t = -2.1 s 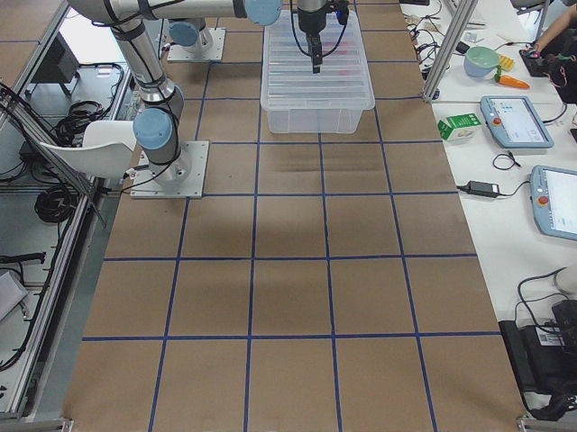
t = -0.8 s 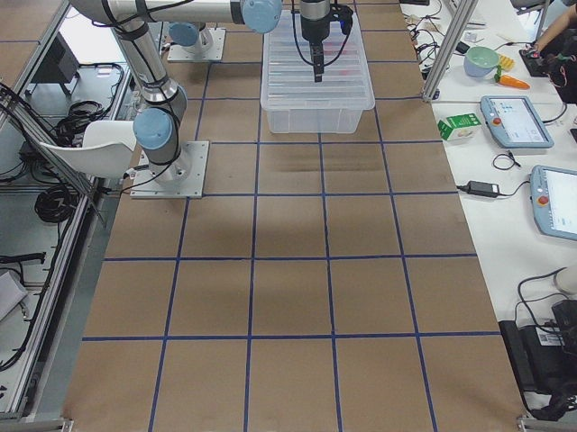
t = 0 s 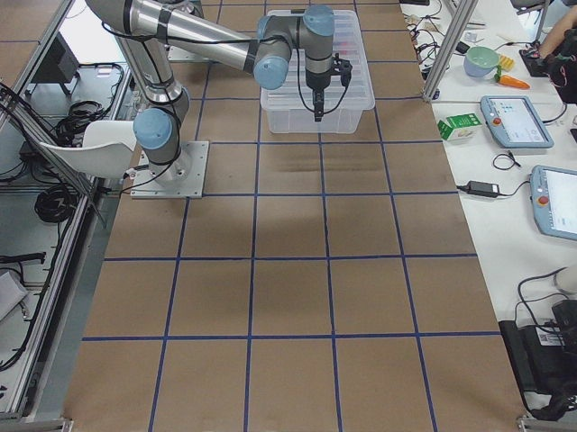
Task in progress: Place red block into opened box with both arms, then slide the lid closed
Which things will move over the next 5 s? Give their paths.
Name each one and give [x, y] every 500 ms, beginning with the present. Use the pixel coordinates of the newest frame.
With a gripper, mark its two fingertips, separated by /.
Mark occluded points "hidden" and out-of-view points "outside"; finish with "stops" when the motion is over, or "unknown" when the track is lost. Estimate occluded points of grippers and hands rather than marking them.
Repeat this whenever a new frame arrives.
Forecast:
clear plastic box lid: [316, 58] [316, 58] [317, 60] [317, 67] [317, 75] [317, 83] [317, 91] [317, 95] stops
robot's left gripper: outside outside outside outside outside outside outside outside outside/[319, 1] [316, 7]/[321, 17] [318, 18]/[323, 28]
robot's right gripper: [317, 102]/[318, 121] [318, 104]/[319, 123] [322, 109]/[324, 127] [325, 118]/[327, 138] [325, 128]/[329, 148] [324, 138]/[329, 158] [323, 148]/[328, 168] [323, 152]/[328, 172] [325, 147]/[330, 167] [317, 111]/[321, 133] [312, 91]/[316, 113]

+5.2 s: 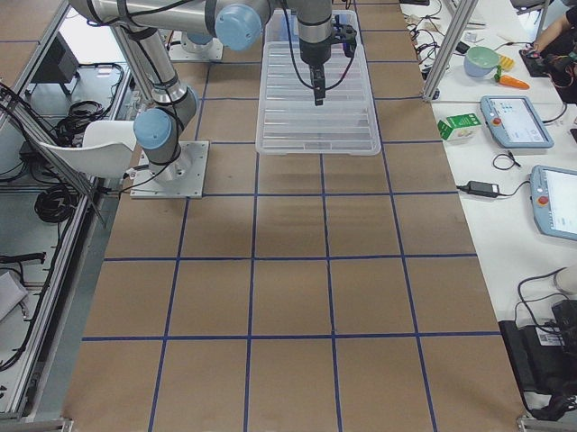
robot's left gripper: [318, 20]/[322, 30] [319, 26]/[321, 30] [327, 10]/[328, 14] outside outside/[330, 0] [319, 22]/[320, 26] [318, 41]/[319, 46] [316, 50]/[317, 54] [315, 53]/[316, 57] [313, 56]/[314, 60] [316, 47]/[318, 58]
robot's right gripper: [316, 83]/[319, 105] [317, 63]/[317, 82] [317, 59]/[314, 77] [319, 57]/[316, 76] [321, 53]/[318, 72] [320, 53]/[318, 73] [320, 54]/[319, 74] [322, 62]/[321, 82] [314, 90]/[317, 111] [303, 117]/[310, 140] [302, 122]/[308, 147]

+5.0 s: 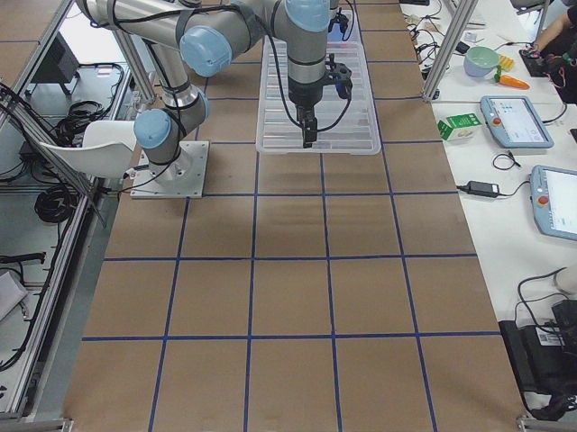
clear plastic box lid: [317, 95] [317, 95] [317, 95] [317, 95] [317, 93] [317, 86] [317, 79] [317, 71] [316, 62] [316, 57] [316, 57]
robot's left gripper: [316, 46]/[318, 57] [325, 23]/[327, 35] outside/[322, 5] outside outside stops
robot's right gripper: [302, 122]/[308, 147] [302, 138]/[308, 164] [302, 158]/[307, 182] [303, 159]/[306, 183] [305, 157]/[308, 182] [306, 155]/[308, 178] [312, 141]/[314, 163] [314, 127]/[316, 148] [317, 116]/[317, 136] [320, 109]/[321, 129] [325, 101]/[326, 120]

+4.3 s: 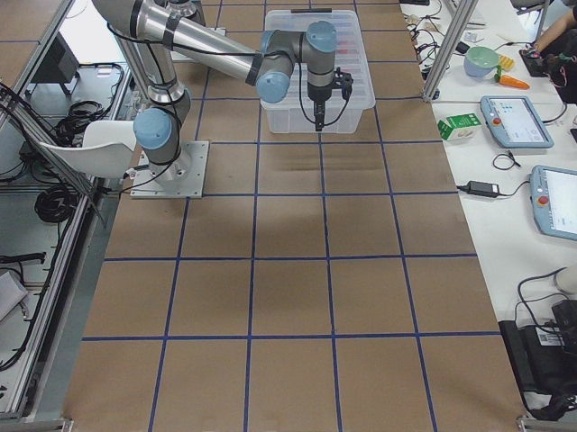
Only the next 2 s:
robot's right gripper: [319, 111]/[319, 130] [324, 106]/[325, 126] [320, 82]/[321, 102] [309, 62]/[309, 81] [312, 56]/[313, 74]

